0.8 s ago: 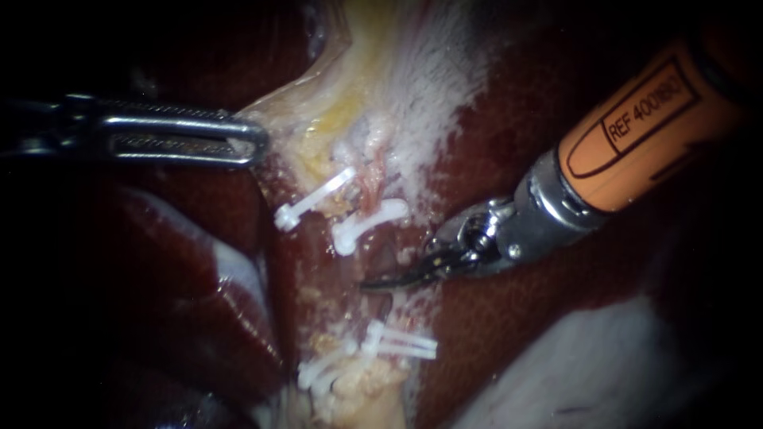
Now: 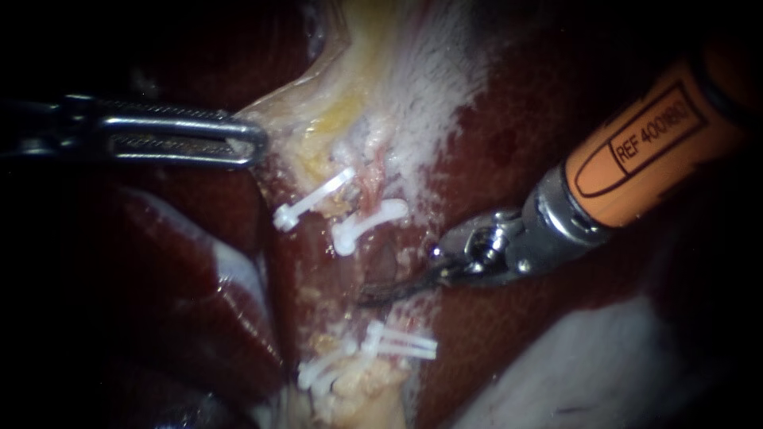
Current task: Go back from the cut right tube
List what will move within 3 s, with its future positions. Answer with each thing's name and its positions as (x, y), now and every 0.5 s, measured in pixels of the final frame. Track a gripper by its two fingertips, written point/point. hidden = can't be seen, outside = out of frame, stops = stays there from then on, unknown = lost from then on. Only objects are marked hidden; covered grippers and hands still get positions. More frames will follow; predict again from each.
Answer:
yellowish gallbladder with white clips: (342, 117) (340, 117) (339, 118) (340, 118) (341, 118) (352, 119) (360, 120)
left gripper (fenestrated forceps): (266, 135)/(265, 151) (263, 136)/(262, 152) (262, 137)/(260, 153) (261, 138)/(260, 154) (262, 139)/(261, 156) (294, 164)/(292, 179) (320, 184)/(317, 198)
right gripper (curved scissors): (359, 299)/(356, 304) (379, 279)/(372, 315) (419, 269)/(425, 322) (450, 243)/(465, 306) (467, 212)/(485, 281) (471, 213)/(489, 283) (473, 214)/(492, 284)

